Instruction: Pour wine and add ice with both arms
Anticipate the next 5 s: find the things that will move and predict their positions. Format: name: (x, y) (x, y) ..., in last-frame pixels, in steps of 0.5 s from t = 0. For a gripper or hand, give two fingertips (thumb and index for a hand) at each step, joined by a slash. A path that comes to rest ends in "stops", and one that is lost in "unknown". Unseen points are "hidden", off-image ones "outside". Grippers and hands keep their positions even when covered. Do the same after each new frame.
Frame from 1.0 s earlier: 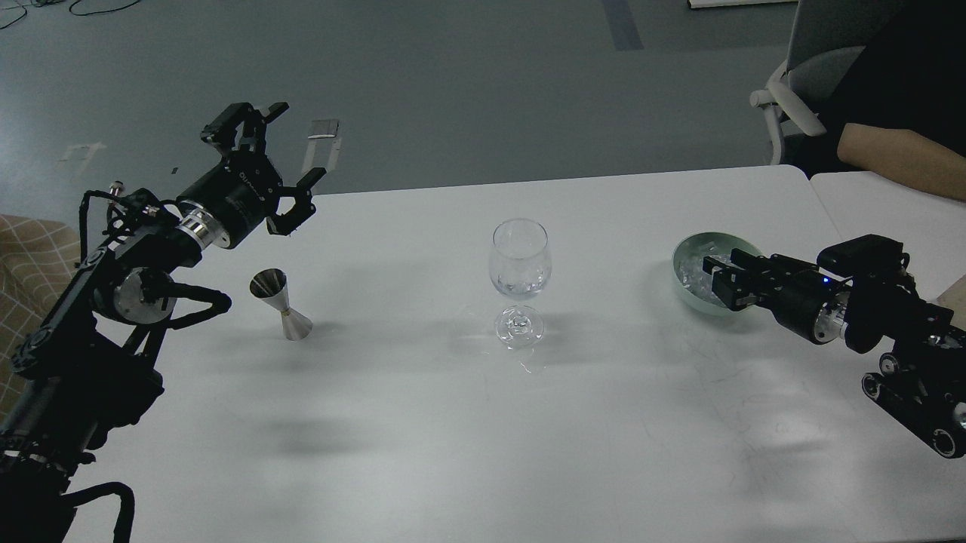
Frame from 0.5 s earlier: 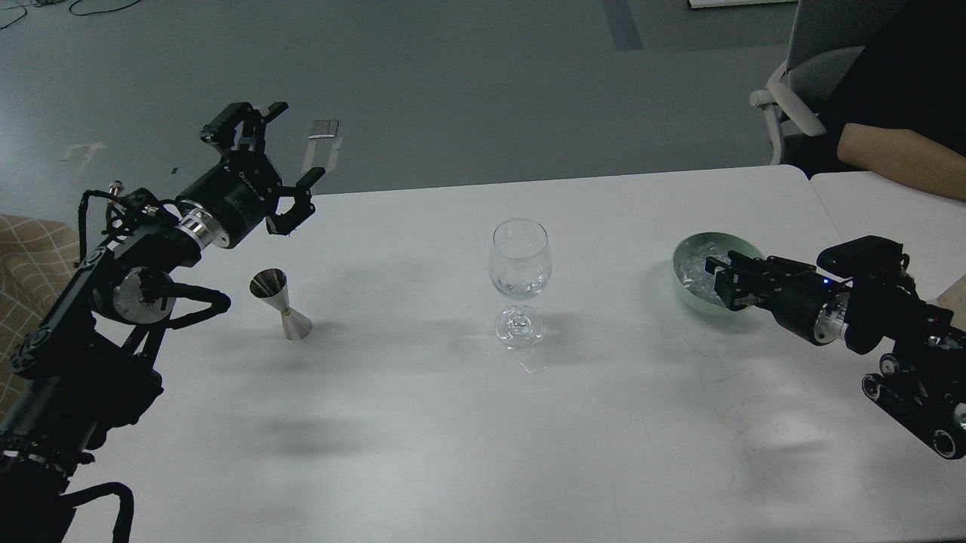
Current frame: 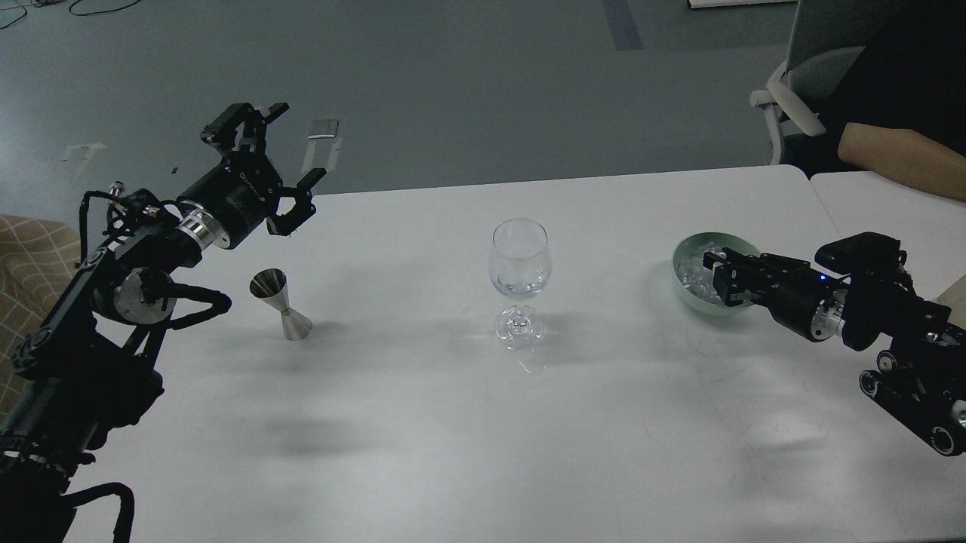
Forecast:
clear ice cube: (714, 253) (719, 214) (673, 163) (589, 152) (538, 193) (535, 210) (536, 217) (526, 244) (518, 281) stops
hand on the left: (324, 170)/(288, 106) (324, 170)/(287, 106) (323, 170)/(285, 104) (320, 169)/(284, 104) (318, 167)/(281, 103) (317, 163)/(279, 97) (318, 162)/(281, 95) (318, 161)/(280, 95) (317, 161)/(279, 95) (315, 160)/(276, 94) (318, 151)/(278, 84)
hand on the right: (705, 259)/(722, 252) (711, 220)/(729, 211) (666, 172)/(684, 156) (583, 161)/(600, 142) (530, 202)/(545, 182) (526, 219)/(541, 198) (527, 226)/(542, 204) (519, 235)/(535, 212) (512, 238)/(529, 211) (553, 138)/(542, 119) (616, 15)/(595, 0)
robot's right gripper: (708, 262)/(713, 261) (715, 225)/(719, 223) (663, 172)/(668, 169) (587, 165)/(591, 160) (536, 206)/(540, 201) (532, 227)/(537, 219) (532, 233)/(539, 222) (524, 244)/(536, 227) (513, 253)/(530, 227) (524, 173)/(567, 125) outside

